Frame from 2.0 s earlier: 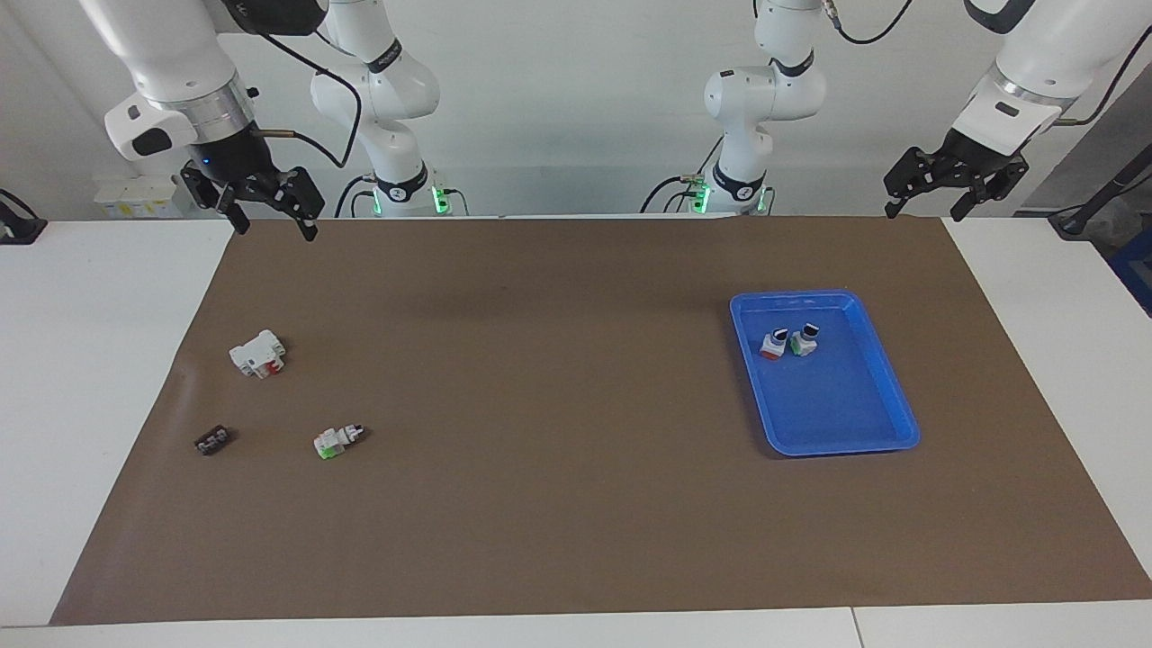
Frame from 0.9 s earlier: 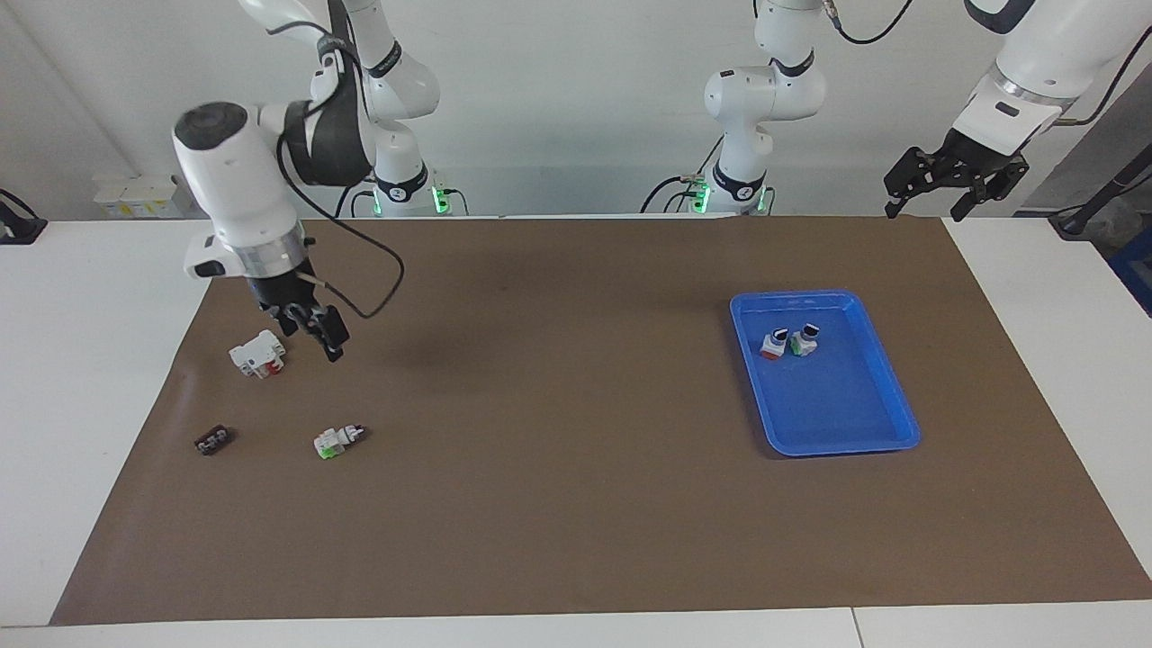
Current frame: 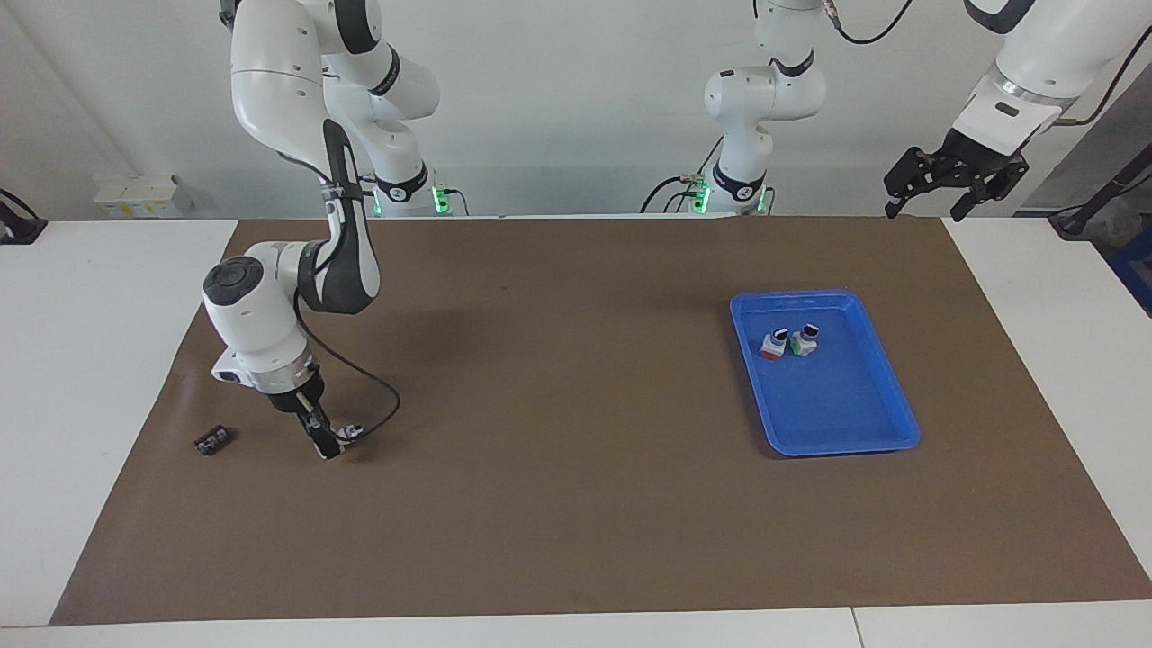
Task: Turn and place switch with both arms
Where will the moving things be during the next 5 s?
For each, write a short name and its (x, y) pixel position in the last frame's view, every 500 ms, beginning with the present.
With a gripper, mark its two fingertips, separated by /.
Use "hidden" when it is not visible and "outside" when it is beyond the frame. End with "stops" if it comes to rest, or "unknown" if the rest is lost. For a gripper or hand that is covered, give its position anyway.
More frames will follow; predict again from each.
white and green rotary switch: (338, 439) (340, 438) (341, 420) (390, 360) (450, 285) (520, 223) (594, 212) (641, 223) (661, 212) stops
robot's left gripper: (895, 215)/(956, 217) (895, 215)/(956, 217) (895, 215)/(956, 217) (895, 215)/(956, 217) (895, 215)/(956, 217) (895, 215)/(956, 217) (895, 215)/(956, 217) (885, 215)/(947, 218) (829, 208)/(889, 222) (767, 177)/(812, 213) (730, 165)/(761, 202)
robot's right gripper: (314, 420)/(334, 455) (330, 436)/(340, 458) (332, 424)/(340, 437) (405, 367)/(411, 381) (431, 276)/(437, 289) (517, 220)/(525, 235) (592, 215)/(596, 231) (644, 226)/(645, 242) (664, 211)/(667, 226) stops

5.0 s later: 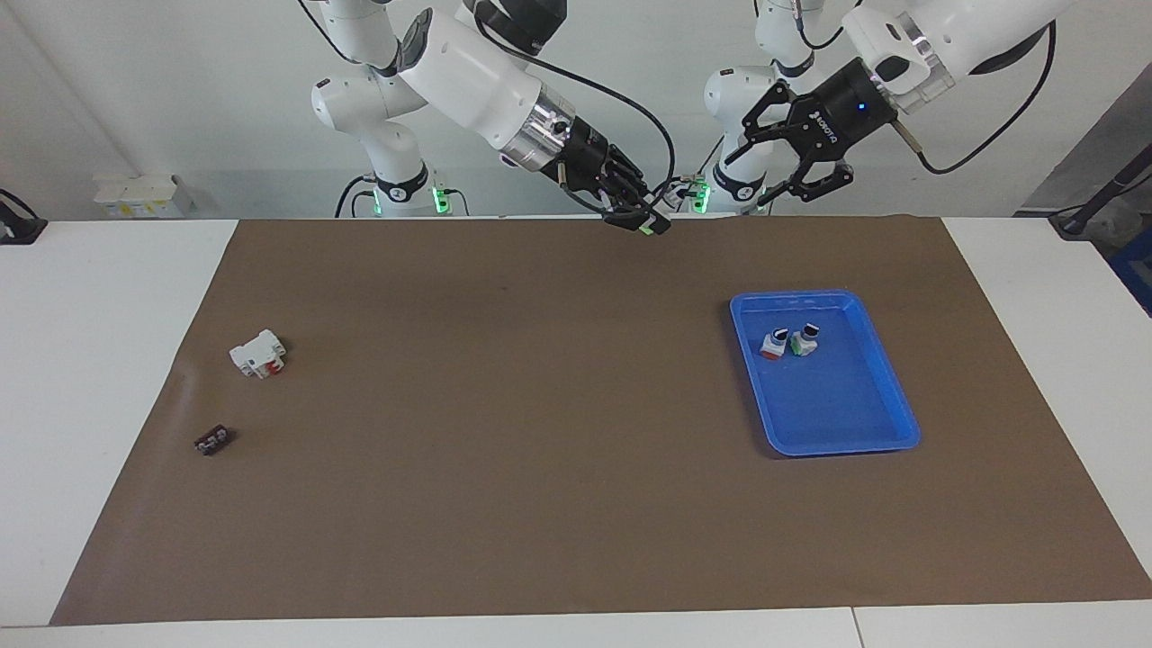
robot's left gripper: (734, 164)/(765, 202) (683, 172)/(708, 203) (670, 170)/(693, 199) (673, 183)/(687, 200) (678, 190)/(683, 196) (672, 190)/(677, 194) stops

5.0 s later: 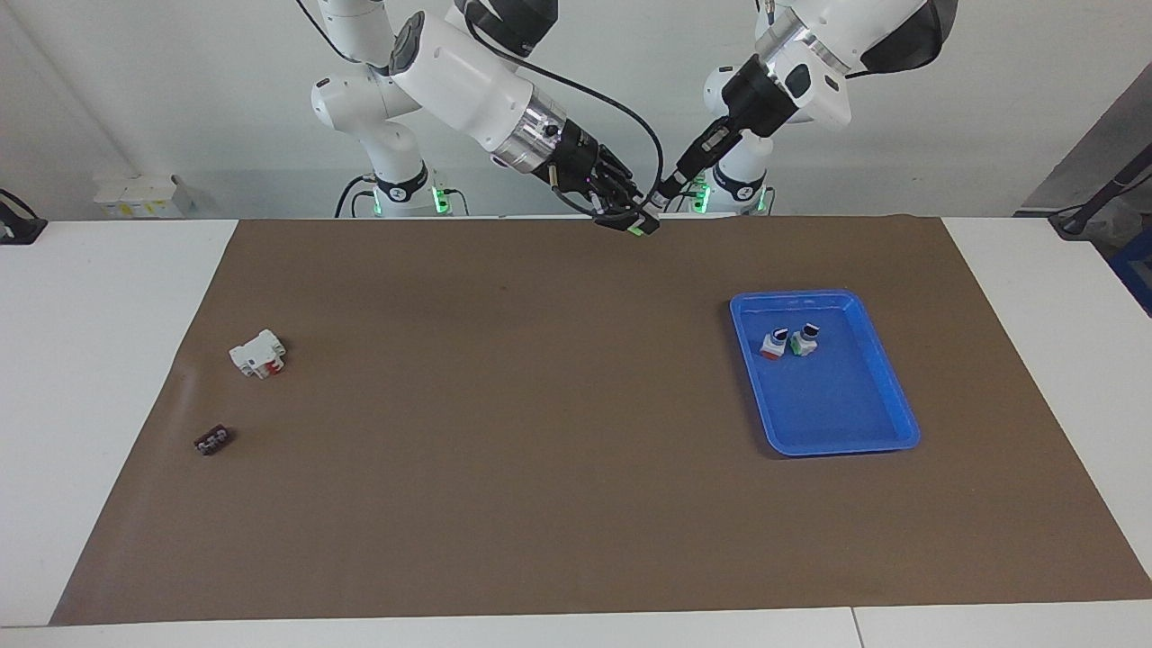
white and green rotary switch: (648, 212) (657, 214) (686, 228) (746, 271) (806, 336) (816, 373) (788, 372) (785, 383) stops
robot's left gripper: (668, 194)/(671, 192) (669, 192)/(671, 190) (694, 208)/(696, 206) (757, 255)/(761, 253) (817, 316)/(821, 316) (826, 362)/(831, 362) (801, 347)/(822, 350) (814, 320)/(867, 329) (854, 259)/(920, 269) (854, 226)/(923, 237) (866, 208)/(936, 219)
robot's right gripper: (651, 213)/(654, 228) (649, 203)/(655, 231) (606, 207)/(630, 229) (508, 263)/(550, 271) (357, 254)/(411, 263) (234, 248)/(297, 256) (234, 211)/(298, 219) stops

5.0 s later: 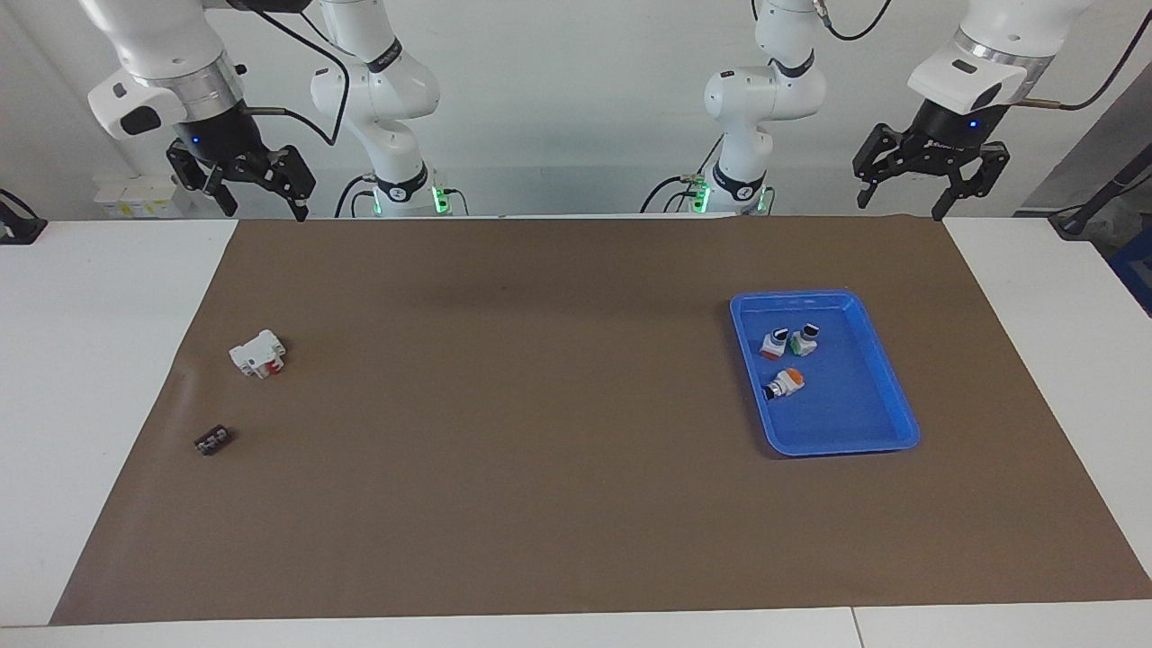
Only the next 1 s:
robot's left gripper: (866, 207)/(936, 218) (851, 190)/(920, 199) (851, 191)/(919, 199)

